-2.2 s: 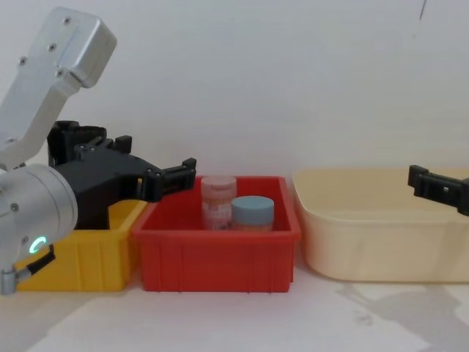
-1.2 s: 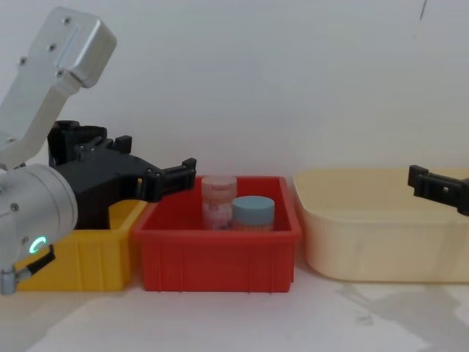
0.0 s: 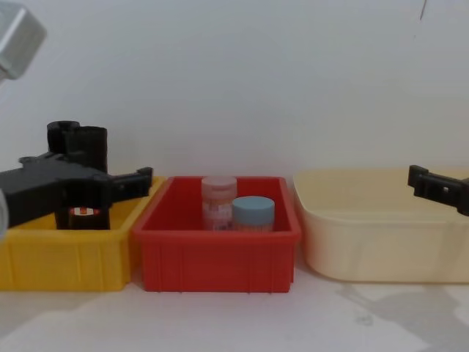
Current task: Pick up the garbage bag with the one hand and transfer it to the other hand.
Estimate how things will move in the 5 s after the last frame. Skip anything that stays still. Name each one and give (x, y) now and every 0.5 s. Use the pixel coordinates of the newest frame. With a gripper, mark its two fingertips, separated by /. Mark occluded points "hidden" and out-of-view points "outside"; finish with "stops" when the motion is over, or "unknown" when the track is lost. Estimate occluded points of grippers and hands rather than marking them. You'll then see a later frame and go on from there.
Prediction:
black garbage bag roll: (88, 194) (88, 194) (88, 194) (88, 194) (88, 194) (86, 189) (87, 165) (112, 116) (174, 86) (234, 75) (278, 70)
robot's left gripper: (92, 157)/(155, 175) (52, 159)/(113, 169) (42, 160)/(99, 168) (50, 158)/(106, 167) (70, 160)/(120, 170) (86, 163)/(115, 169) (84, 139)/(108, 145) (107, 78)/(130, 83) (174, 53)/(196, 56) (240, 41)/(263, 41) (277, 37)/(301, 36)
robot's right gripper: (410, 172)/outside (410, 172)/outside (410, 172)/outside (410, 172)/outside (410, 172)/outside (410, 172)/outside (410, 172)/outside (410, 172)/outside (403, 169)/(468, 161) (369, 152)/(429, 145) (322, 139)/(379, 132)

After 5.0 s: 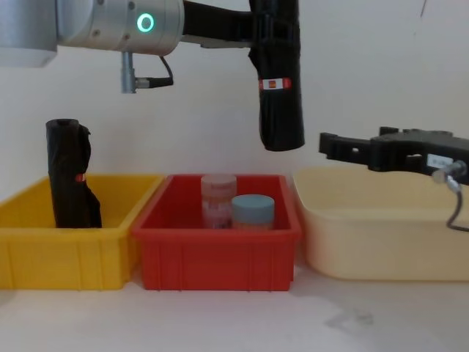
black garbage bag roll: (278, 70) (290, 68) (294, 68) (296, 67) (296, 67) (295, 67) (295, 67) (297, 66) (311, 65) (336, 95) (349, 192)
robot's left gripper: (277, 37)/(301, 36) (290, 36)/(315, 34) (294, 36)/(318, 33) (295, 35)/(320, 33) (295, 35)/(320, 33) (295, 35)/(320, 33) (295, 35)/(320, 33) (293, 36)/(323, 33) (281, 37)/(335, 30) (254, 44)/(310, 29) (203, 55)/(257, 39)
robot's right gripper: (322, 139)/(379, 132) (296, 136)/(352, 127) (286, 121)/(342, 109) (272, 125)/(328, 115) (267, 123)/(323, 116) (263, 116)/(319, 111) (266, 115)/(307, 112) (270, 114)/(301, 112) (286, 111)/(317, 111) (313, 122)/(343, 123) (338, 152)/(380, 153)

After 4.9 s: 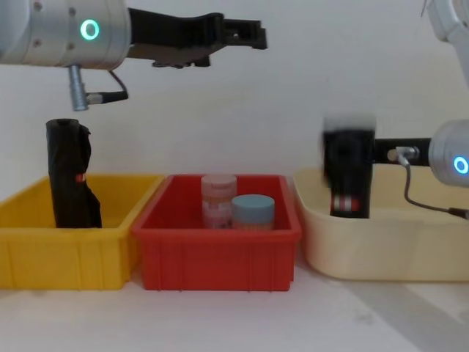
black garbage bag roll: (349, 188) (352, 206) (351, 210) stops
robot's left gripper: (214, 53)/(268, 37) (185, 59)/(238, 44) (176, 61)/(230, 45) stops
robot's right gripper: (334, 149)/(370, 149) (362, 142)/(418, 148) (379, 105)/(437, 111) (352, 105)/(408, 103) (297, 134)/(350, 123) (228, 165)/(279, 146) (190, 173)/(241, 151) (195, 182)/(243, 158) (209, 190)/(254, 164) (224, 206)/(265, 176) (234, 210)/(274, 180)

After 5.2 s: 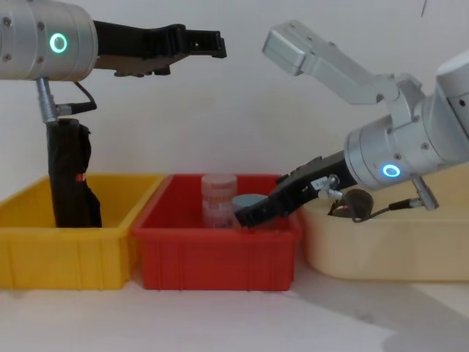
toothpick jar with blue lid: (253, 227) (250, 228) (248, 228) (251, 226) (251, 226) (251, 226) (251, 226) (251, 226) (251, 225) (254, 222) (259, 189)
robot's right gripper: (236, 215)/(275, 184) (234, 222)/(271, 190) (230, 226)/(267, 193) (234, 218)/(273, 189) (233, 184)/(275, 163) (227, 192)/(269, 171) (216, 199)/(258, 179) (214, 206)/(256, 186) (220, 214)/(259, 195) (230, 206)/(258, 193) (238, 167)/(268, 158)

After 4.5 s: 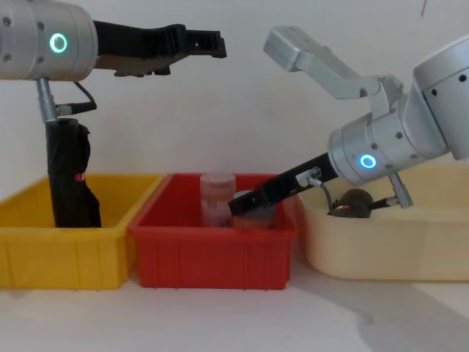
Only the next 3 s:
toothpick jar with blue lid: (254, 222) (259, 189) (303, 138) (372, 173) hidden hidden hidden
robot's right gripper: (230, 206)/(258, 193) (238, 167)/(268, 158) (289, 105)/(322, 105) (359, 71)/(399, 80) (392, 55)/(445, 68) (356, 66)/(412, 66) (279, 102)/(336, 80)

